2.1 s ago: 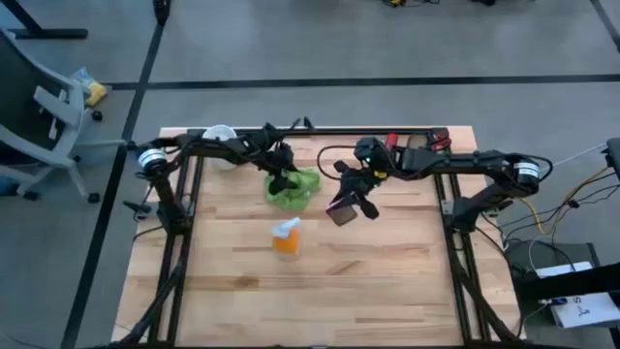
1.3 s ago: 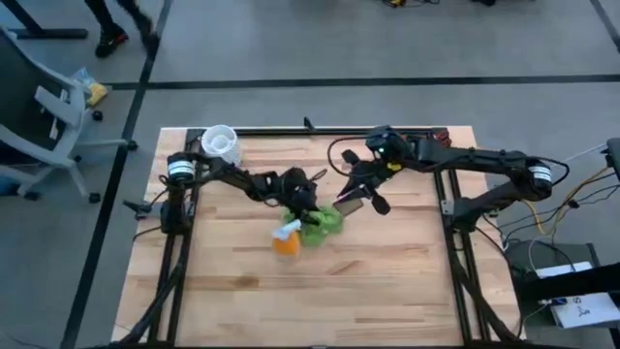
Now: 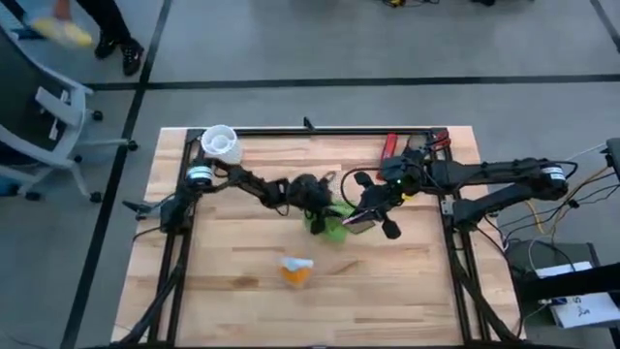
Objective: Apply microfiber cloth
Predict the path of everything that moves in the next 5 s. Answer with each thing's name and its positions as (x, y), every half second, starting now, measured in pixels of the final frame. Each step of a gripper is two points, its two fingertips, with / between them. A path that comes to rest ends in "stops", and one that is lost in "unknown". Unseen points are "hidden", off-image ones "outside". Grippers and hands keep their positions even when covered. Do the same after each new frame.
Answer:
green microfiber cloth: (329, 220) (315, 195) (314, 186) (314, 177) (313, 173) (313, 175) (311, 179) (307, 185) (303, 192) (302, 189) (304, 180)
smartphone in pink case: (359, 222) (330, 210) (326, 203) (321, 196) (319, 193) (319, 196) (319, 195) (318, 182) (317, 169) (316, 163) (314, 162)
left gripper: (342, 216)/(343, 213) (317, 191)/(317, 188) (316, 184)/(316, 181) (315, 176)/(315, 173) (315, 172)/(315, 169) (316, 173)/(316, 170) (316, 175)/(316, 172) (310, 181)/(310, 178) (303, 187)/(303, 184) stops
right gripper: (349, 217)/(354, 222) (322, 205)/(324, 210) (319, 198)/(320, 204) (317, 191)/(317, 198) (315, 188)/(314, 195) (314, 191)/(313, 198) (313, 192)/(312, 198) (313, 180)/(313, 187) (314, 168)/(314, 175) (313, 160)/(312, 167) (312, 153)/(310, 160)

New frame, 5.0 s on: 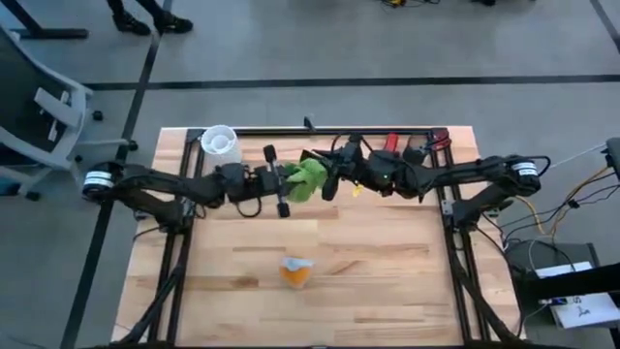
green microfiber cloth: (304, 179) (308, 185) (306, 172) (304, 170) (301, 179) (305, 181) (311, 181) (313, 173) (305, 179) (304, 197) (299, 204)
smartphone in pink case: (314, 162) (318, 163) (320, 160) (320, 159) (320, 161) (321, 159) (322, 156) (321, 166) (321, 174) (322, 174) (324, 180)
left gripper: (304, 183)/(303, 179) (313, 187)/(312, 183) (310, 175)/(309, 172) (308, 171)/(306, 168) (305, 176)/(303, 173) (310, 178)/(308, 175) (320, 179)/(319, 175) (320, 175)/(319, 171) (316, 178)/(314, 175) (317, 190)/(316, 186) (312, 200)/(311, 194)
right gripper: (312, 152)/(310, 159) (316, 148)/(313, 156) (317, 146)/(314, 154) (318, 146)/(315, 154) (318, 147)/(315, 155) (319, 146)/(316, 154) (320, 143)/(317, 151) (319, 152)/(316, 159) (318, 160)/(315, 167) (317, 160)/(314, 168) (317, 169)/(315, 176)

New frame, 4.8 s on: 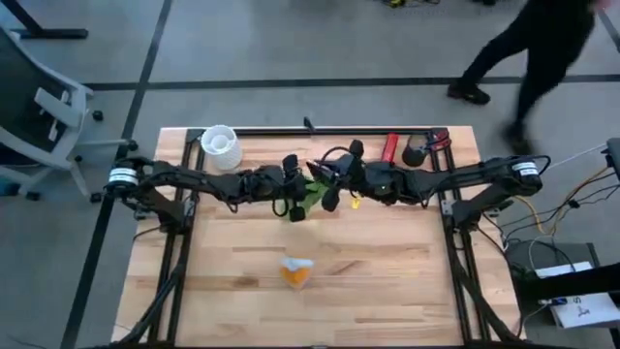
green microfiber cloth: (305, 198) (294, 210) (295, 215) (298, 215) (298, 213) (307, 213) (310, 213) (308, 214) (309, 208) (332, 202) (361, 226)
smartphone in pink case: (321, 175) (326, 185) (322, 198) (317, 201) (335, 208) (355, 227) (354, 236) stops
orange spray bottle: (295, 271) (295, 271) (295, 271) (295, 272) (295, 279) (291, 293) (287, 300) stops
left gripper: (318, 190)/(317, 186) (306, 209)/(305, 202) (312, 212)/(312, 196) (299, 219)/(299, 200) (299, 219)/(296, 202) (310, 224)/(307, 207) (313, 223)/(311, 205) (315, 220)/(311, 209) (313, 212)/(314, 205) (312, 214)/(314, 204) (328, 232)/(331, 221)
right gripper: (316, 162)/(313, 169) (319, 175)/(317, 183) (314, 191)/(314, 198) (307, 199)/(305, 205) (322, 212)/(318, 218) (341, 233)/(336, 239) (341, 239)/(334, 250) (325, 218)/(321, 229) (318, 204)/(317, 211) (340, 192)/(340, 197) (374, 210)/(375, 215)

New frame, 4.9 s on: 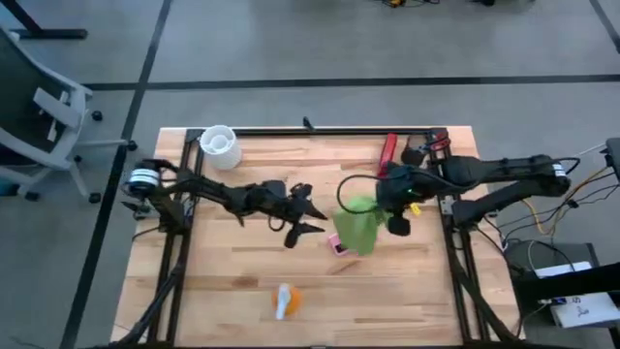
green microfiber cloth: (358, 224) (369, 236) (349, 248) (361, 243) (357, 236) stops
left gripper: (325, 231)/(328, 219) (340, 236)/(342, 229) stops
right gripper: (374, 207)/(375, 211) (376, 225)/(377, 230) (340, 239)/(341, 244) (352, 238)/(353, 242) (351, 234)/(351, 238) stops

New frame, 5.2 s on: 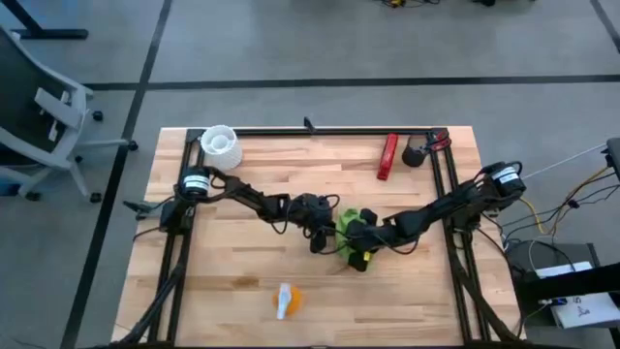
green microfiber cloth: (354, 235) (352, 236) (345, 241) (343, 245) (367, 231) (395, 218) (402, 223) stops
right gripper: (347, 234)/(347, 238) (345, 235)/(345, 240) (340, 238)/(340, 243) (339, 238)/(340, 243) (360, 225)/(360, 230) (382, 217)/(381, 223) (380, 224)/(380, 236) (360, 235)/(363, 250) (358, 238)/(360, 255) (355, 236)/(358, 252) (349, 233)/(352, 247)

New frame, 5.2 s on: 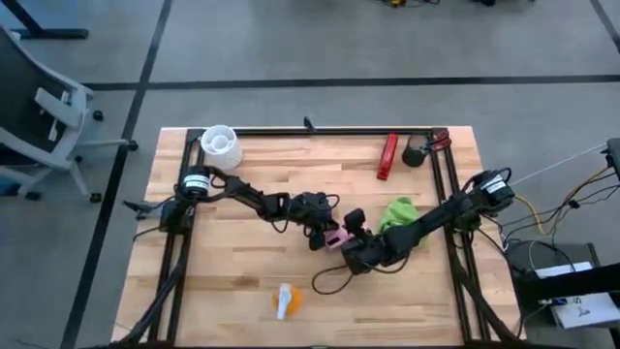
green microfiber cloth: (402, 224) (403, 224) (403, 224) (403, 226) (401, 226) (389, 227) (372, 229) (355, 231) stops
smartphone in pink case: (345, 234) (346, 237) (350, 241) (353, 243) (354, 243) hidden hidden hidden hidden hidden hidden
left gripper: (339, 229)/(339, 225) (333, 233)/(334, 229) (327, 241)/(328, 237) (334, 255)/(336, 251) (341, 262)/(344, 258) (342, 262)/(345, 258) (343, 262)/(345, 258) (344, 263)/(346, 259) (348, 262)/(350, 258) stops
right gripper: (346, 232)/(349, 245) (344, 231)/(346, 244) (360, 228)/(362, 241) (386, 221)/(385, 237) (392, 222)/(391, 233) (381, 226)/(380, 232) (365, 228)/(365, 234) (350, 231)/(350, 236) (348, 235)/(348, 240) (347, 239)/(347, 244) (353, 236)/(351, 240)

